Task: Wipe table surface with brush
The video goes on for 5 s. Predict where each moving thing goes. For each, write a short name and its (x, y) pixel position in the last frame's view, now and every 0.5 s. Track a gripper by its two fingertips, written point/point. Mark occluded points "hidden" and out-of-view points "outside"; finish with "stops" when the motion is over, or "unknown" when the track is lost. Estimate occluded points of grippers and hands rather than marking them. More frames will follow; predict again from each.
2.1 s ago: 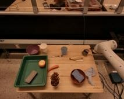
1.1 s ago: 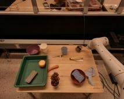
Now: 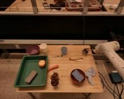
dark scrub brush: (87, 51) (85, 48) (80, 48) (79, 50) (83, 51) (86, 51) (84, 49) (80, 49) (83, 52) (86, 50) (83, 49)
robot's right gripper: (95, 49)/(95, 49) (92, 47)/(92, 47) (86, 46)/(86, 46) (86, 48)/(86, 49) (91, 49)/(90, 50) (95, 49)/(94, 50) (90, 47)/(90, 47) (86, 46)/(86, 47) (90, 49)/(90, 50) (96, 48)/(95, 49) (91, 46)/(91, 47)

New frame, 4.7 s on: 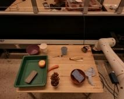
dark scrub brush: (86, 49) (80, 49) (78, 50) (83, 52) (86, 50) (85, 48) (78, 50) (78, 51) (81, 50) (82, 49) (84, 47)
robot's right gripper: (95, 47)/(95, 48) (88, 46)/(88, 46) (85, 48)/(84, 48) (91, 49)/(90, 50) (97, 47)/(97, 48) (93, 46)/(93, 47) (84, 46)/(84, 47) (84, 48)/(84, 49) (93, 48)/(93, 49) (97, 46)/(97, 47) (91, 45)/(91, 45)

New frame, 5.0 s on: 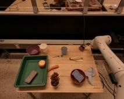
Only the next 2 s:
dark scrub brush: (84, 47) (79, 49) (85, 50) (90, 49) (85, 48)
robot's right gripper: (91, 45)/(91, 45) (86, 46)/(86, 47) (92, 48)/(91, 48) (98, 47)/(97, 47) (93, 45)/(92, 46)

